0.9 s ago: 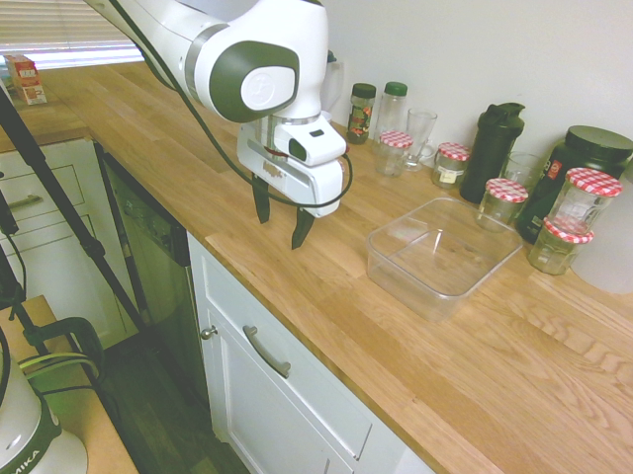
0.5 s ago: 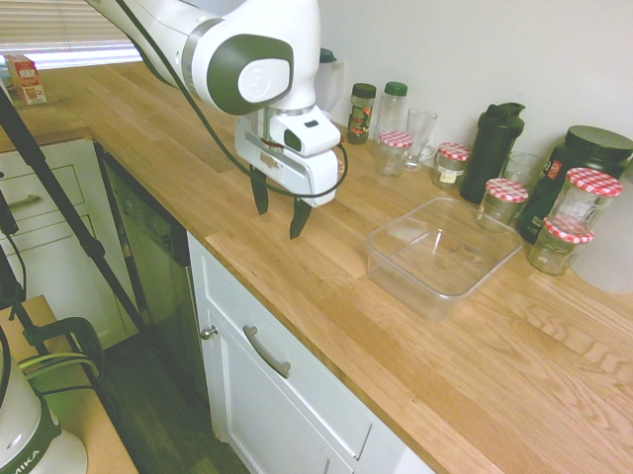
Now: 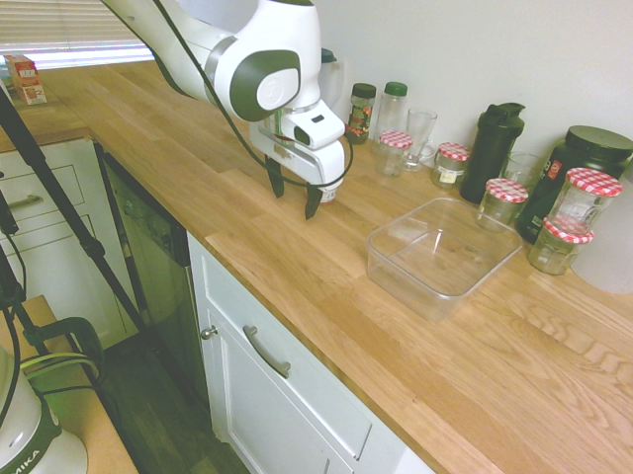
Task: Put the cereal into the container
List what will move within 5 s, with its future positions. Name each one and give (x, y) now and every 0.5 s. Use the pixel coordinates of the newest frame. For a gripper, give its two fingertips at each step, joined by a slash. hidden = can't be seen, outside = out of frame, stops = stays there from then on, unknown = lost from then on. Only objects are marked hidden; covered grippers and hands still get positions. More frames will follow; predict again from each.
small white and orange cereal cup: (326, 180) (326, 180) (330, 178) (334, 175) (342, 169) (354, 160) (393, 153) (430, 196) (460, 238) (441, 243) (436, 254)
gripper: (312, 213)/(283, 193) (331, 189)/(304, 171) (341, 189)/(314, 173) (343, 189)/(315, 173) (339, 187)/(317, 178) (363, 170)/(341, 162) (405, 167)/(380, 154) (436, 212)/(410, 194) (468, 255)/(442, 236) (449, 260)/(425, 241) (443, 270)/(419, 251)

